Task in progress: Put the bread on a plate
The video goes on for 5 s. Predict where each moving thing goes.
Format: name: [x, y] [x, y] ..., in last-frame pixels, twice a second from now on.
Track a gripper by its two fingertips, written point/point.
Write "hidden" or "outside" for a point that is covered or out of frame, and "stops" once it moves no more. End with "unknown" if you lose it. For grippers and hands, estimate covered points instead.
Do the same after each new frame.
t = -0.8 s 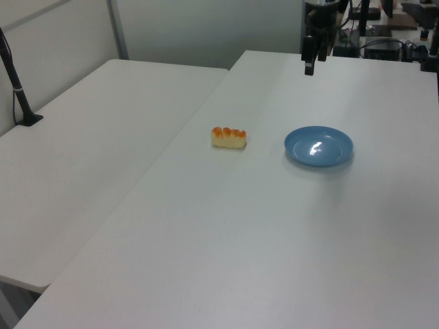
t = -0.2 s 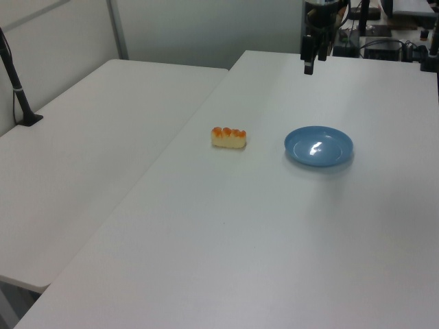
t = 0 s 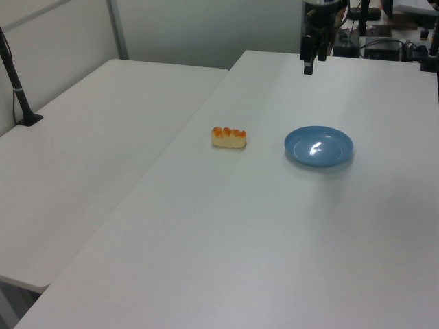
gripper: [321, 62]/[308, 75] [321, 62]/[308, 75] [322, 60]/[308, 72] [322, 60]/[308, 73] [319, 63]/[305, 75] [305, 66]/[292, 77] [272, 75]/[258, 85] [250, 102]/[237, 114] [245, 117]/[233, 130] [237, 128]/[225, 141] [235, 133]/[223, 146]

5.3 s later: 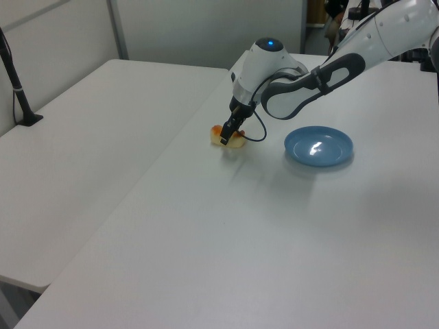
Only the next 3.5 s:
yellow bread with orange top: [228, 137] [231, 123] [255, 101] [290, 104] [309, 122] [313, 138] [317, 145] [317, 145]
gripper: [233, 133]/[223, 144] [227, 123]/[222, 127] [258, 99]/[254, 104] [296, 101]/[292, 106] [313, 122]/[310, 128] [315, 137]/[311, 145] [316, 130]/[309, 145] [321, 75]/[310, 88]

